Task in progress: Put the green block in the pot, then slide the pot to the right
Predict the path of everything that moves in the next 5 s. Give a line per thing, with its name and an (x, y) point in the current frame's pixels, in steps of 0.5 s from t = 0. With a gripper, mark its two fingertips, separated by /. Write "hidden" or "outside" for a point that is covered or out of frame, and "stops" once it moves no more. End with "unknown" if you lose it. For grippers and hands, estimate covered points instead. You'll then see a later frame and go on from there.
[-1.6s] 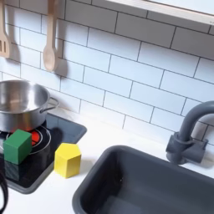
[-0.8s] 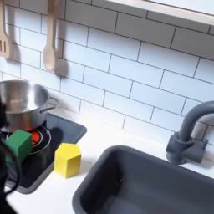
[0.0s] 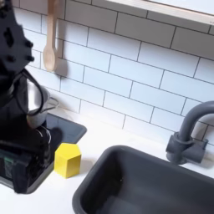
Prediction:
black robot gripper: (21, 192)/(0, 179) (23, 169)/(0, 157) (26, 146)/(0, 135) (22, 135)/(0, 125) (24, 131)/(0, 122) (29, 135)/(0, 126) (36, 140)/(0, 131) (39, 145)/(4, 135) (33, 147)/(0, 137) (33, 155)/(0, 144) (33, 162)/(0, 151)

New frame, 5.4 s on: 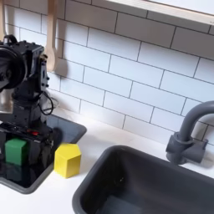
green block: (18, 148) (20, 140) (19, 125) (17, 109) (15, 92) (12, 81) (10, 90) (8, 87) (17, 112) (17, 112) (19, 116)
black robot gripper: (33, 164)/(2, 154) (31, 154)/(8, 148) (31, 138)/(8, 132) (30, 122)/(7, 115) (27, 105)/(5, 98) (24, 93)/(2, 87) (21, 101)/(0, 95) (20, 98)/(0, 92) (24, 101)/(0, 90) (24, 110)/(0, 99) (28, 119)/(3, 108)

